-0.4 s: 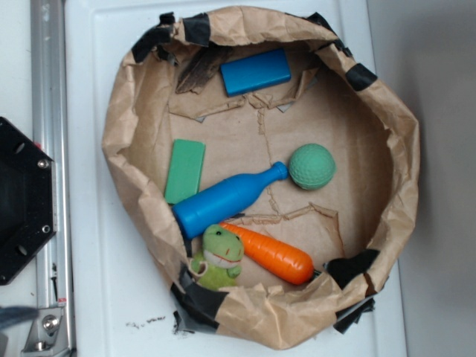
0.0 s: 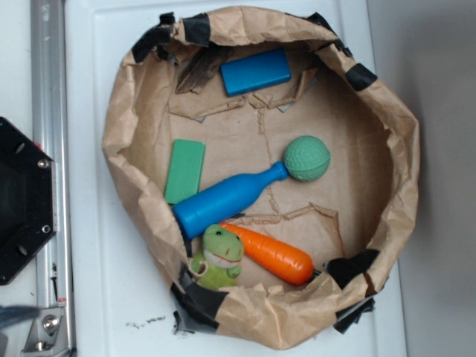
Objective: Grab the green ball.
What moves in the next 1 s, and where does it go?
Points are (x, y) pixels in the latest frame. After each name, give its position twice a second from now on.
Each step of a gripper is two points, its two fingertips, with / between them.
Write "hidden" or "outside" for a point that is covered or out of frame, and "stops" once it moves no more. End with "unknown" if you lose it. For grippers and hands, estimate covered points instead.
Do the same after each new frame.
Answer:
robot's right gripper: outside (146, 124)/(160, 215) (292, 141)/(321, 205)

